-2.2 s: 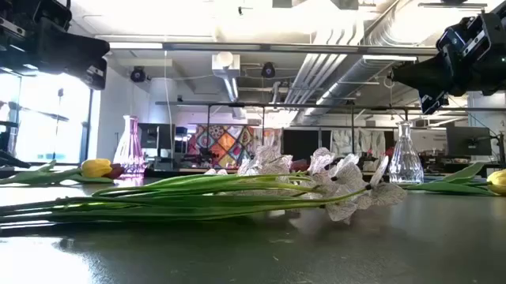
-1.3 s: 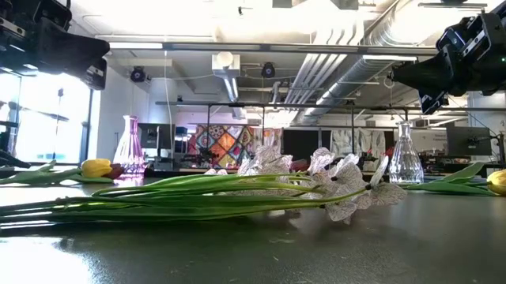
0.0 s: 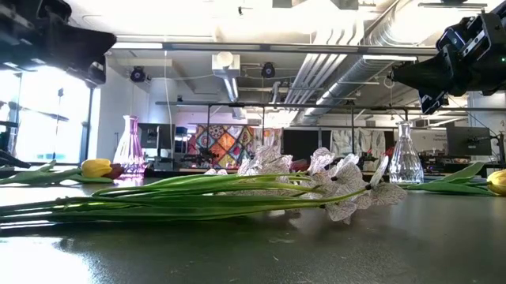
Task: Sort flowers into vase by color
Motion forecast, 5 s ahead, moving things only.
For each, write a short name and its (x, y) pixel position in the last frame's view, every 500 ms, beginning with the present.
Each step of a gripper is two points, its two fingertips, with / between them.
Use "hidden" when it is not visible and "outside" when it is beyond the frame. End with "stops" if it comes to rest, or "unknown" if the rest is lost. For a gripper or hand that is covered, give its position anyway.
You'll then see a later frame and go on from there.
left gripper: (116, 36)/(115, 41) (121, 37)/(121, 41) (134, 43)/(134, 48) (165, 28)/(166, 41) (246, 41)/(243, 56) (314, 59)/(306, 76) (349, 72)/(338, 89) (353, 91)/(342, 106) (337, 112)/(327, 124) (327, 125)/(317, 135) (325, 126)/(317, 136)
right gripper: (391, 73)/(391, 78) (390, 72)/(390, 78) (389, 63)/(389, 67) (395, 30)/(395, 34) (389, 14)/(389, 16) (392, 13)/(393, 16) (406, 57)/(408, 61) (417, 110)/(422, 114) (423, 152)/(427, 157) (426, 178)/(429, 182) (424, 180)/(428, 183)

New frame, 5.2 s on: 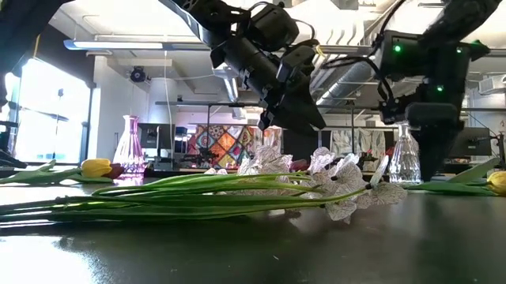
yellow tulip: (460, 179) (461, 170) (462, 161) (454, 129) (438, 103) (416, 80) (394, 57) (378, 37) (366, 19) (364, 6) (367, 8)
left gripper: (325, 127)/(316, 136) (330, 122)/(321, 131) (334, 118)/(327, 125) (345, 107)/(338, 114) (349, 94)/(345, 100) (350, 79)/(347, 84) (351, 64)/(350, 69) (353, 49)/(352, 53) (354, 34)/(353, 38) (357, 21)/(357, 24) (366, 9)/(365, 13)
right gripper: (424, 181)/(427, 183) (418, 176)/(421, 177) (412, 170)/(416, 171) (393, 134)/(397, 135) (382, 99)/(386, 102) (376, 65)/(381, 73) (369, 31)/(375, 44) (367, 19)/(373, 34) (366, 22)/(374, 36) (359, 4)/(364, 21) (358, 2)/(364, 17)

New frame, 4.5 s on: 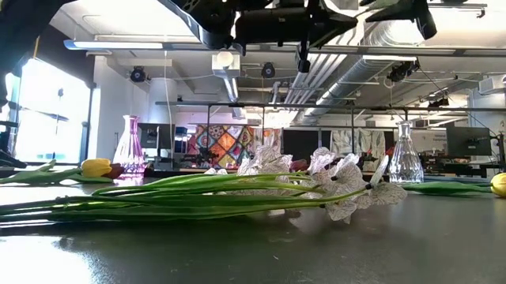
yellow tulip: (364, 6) (367, 8) (368, 22) (385, 43) (395, 51) (394, 42) (394, 44) (396, 43) (399, 43) (396, 63) (390, 89)
left gripper: (357, 21)/(357, 24) (366, 9)/(365, 13) (367, 45)/(365, 51) (336, 59)/(331, 67) (312, 73)/(305, 82) (299, 89)/(292, 97) (293, 98)/(286, 105) (293, 99)/(286, 106) (295, 109)/(288, 115) (311, 126)/(305, 133) (329, 124)/(322, 130)
right gripper: (359, 4)/(364, 21) (358, 2)/(364, 17) (365, 23)/(368, 28) (380, 56)/(384, 60) (388, 70)/(393, 73) (388, 54)/(392, 56) (389, 57)/(393, 58) (391, 55)/(395, 55) (393, 52)/(398, 53) (391, 79)/(397, 80) (387, 77)/(402, 78)

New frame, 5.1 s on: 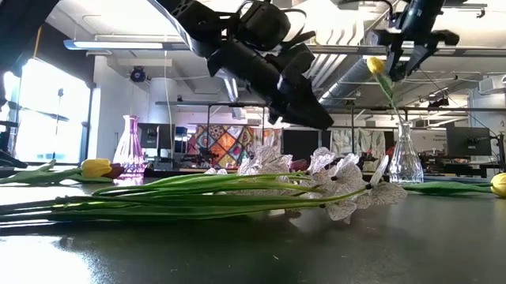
yellow tulip: (446, 188) (446, 188) (446, 188) (445, 188) (445, 188) (431, 169) (408, 139) (386, 109) (365, 74) (341, 15) hidden
left gripper: (333, 123)/(326, 129) (372, 153)/(366, 160) (348, 170)/(337, 177) (345, 174)/(336, 179) (341, 178)/(336, 181) (340, 164)/(337, 166) (341, 137)/(338, 139) (341, 110)/(339, 113) (331, 77)/(329, 80) (320, 20)/(318, 23) outside
right gripper: (387, 77)/(403, 77) (394, 49)/(414, 51) (393, 28)/(406, 39) (409, 23)/(420, 36) (425, 18)/(434, 33) (426, 12)/(435, 26) (417, 7)/(426, 18) (409, 1)/(418, 9) (404, 11)/(419, 25) (386, 3)/(391, 22) outside

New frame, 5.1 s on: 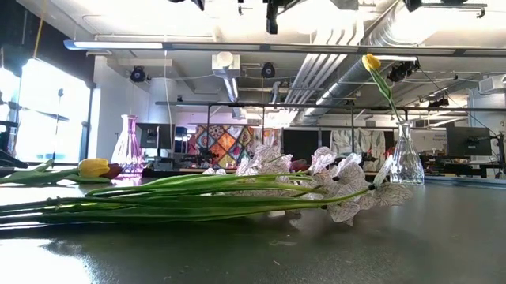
yellow tulip: hidden hidden (375, 16) (422, 39) (425, 39) (421, 36) (411, 44) (404, 68) (409, 93) (416, 93) (416, 92)
left gripper: outside outside (321, 28)/(316, 38) (315, 42)/(309, 54) (315, 43)/(309, 55) (313, 47)/(307, 59) (310, 53)/(303, 65) (306, 60)/(299, 70) (295, 75)/(287, 84) (254, 108)/(248, 115) (180, 138)/(173, 140)
right gripper: outside outside (375, 14)/(378, 18) (415, 42)/(419, 43) (418, 39)/(422, 40) (415, 35)/(419, 36) (405, 44)/(409, 45) (398, 56)/(408, 56) (394, 47)/(411, 49) (384, 15)/(398, 24) (374, 3)/(382, 17)

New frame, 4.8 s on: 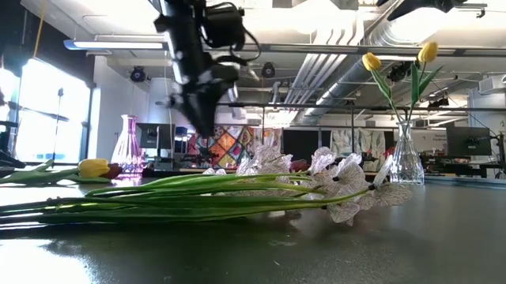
yellow tulip: (50, 174) (50, 174) (54, 174) (59, 174) (97, 150) (186, 92) (275, 34) (328, 20) (327, 20) (325, 21) (364, 17)
left gripper: (213, 136)/(206, 139) (130, 140)/(123, 141) (114, 153)/(107, 154) (97, 165)/(92, 166) (118, 148)/(114, 150) (197, 87)/(194, 90) (276, 26)/(274, 30) (316, 0)/(315, 1) (316, 0)/(315, 2) (311, 0)/(314, 2) (307, 0)/(308, 13)
right gripper: (376, 6)/(387, 20) (370, 0)/(375, 12) (363, 0)/(367, 13) (355, 0)/(360, 14) (347, 0)/(350, 16) (335, 0)/(337, 18) (324, 0)/(325, 20) (323, 11)/(330, 35) (324, 16)/(328, 28) (324, 20)/(327, 25) (367, 25)/(370, 30)

